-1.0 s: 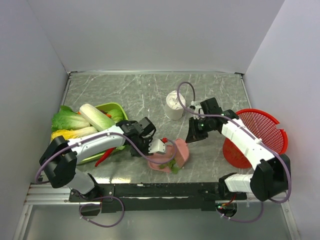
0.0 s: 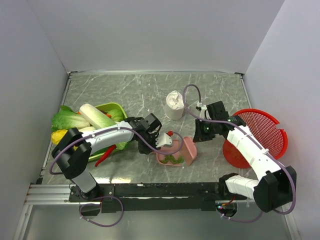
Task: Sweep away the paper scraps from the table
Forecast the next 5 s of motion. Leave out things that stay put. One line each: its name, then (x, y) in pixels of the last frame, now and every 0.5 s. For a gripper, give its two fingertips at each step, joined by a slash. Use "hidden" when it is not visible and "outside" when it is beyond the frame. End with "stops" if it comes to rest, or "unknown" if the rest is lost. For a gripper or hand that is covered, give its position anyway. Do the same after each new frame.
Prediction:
pink dustpan: (167, 153) (169, 151) (177, 141) (202, 115) (228, 103) (249, 104) (249, 106) (244, 92) (197, 94) (174, 141) (167, 152)
pink hand brush: (190, 149) (184, 137) (198, 106) (228, 72) (239, 56) (240, 48) (240, 47) (240, 42) (228, 58) (197, 122) hidden
green paper scraps: (173, 160) (166, 151) (177, 142) (201, 117) (226, 105) (244, 109) (243, 142) (243, 145) (243, 145) hidden hidden
robot's left gripper: (148, 150)/(148, 154) (150, 150)/(151, 154) (158, 141)/(159, 145) (180, 115)/(180, 119) (206, 104)/(206, 109) (228, 97)/(226, 102) (234, 93)/(232, 95) (224, 78)/(223, 81) (171, 93)/(171, 98) (155, 138)/(154, 142) (148, 149)/(148, 153)
robot's right gripper: (194, 141)/(195, 141) (189, 131)/(189, 130) (203, 104)/(204, 104) (244, 67)/(245, 67) (244, 59)/(246, 59) (246, 53)/(247, 53) (247, 53)/(248, 53) (251, 40)/(252, 40) (231, 62)/(233, 61) (201, 127)/(201, 126) (203, 116)/(203, 115)

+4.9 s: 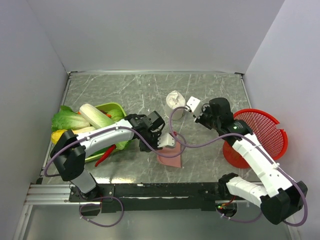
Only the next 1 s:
robot's left gripper: (149, 148)/(149, 152) (149, 142)/(149, 154) (143, 105)/(151, 121)
robot's right gripper: (203, 117)/(204, 116) (192, 147)/(195, 130) (193, 126)/(208, 116)

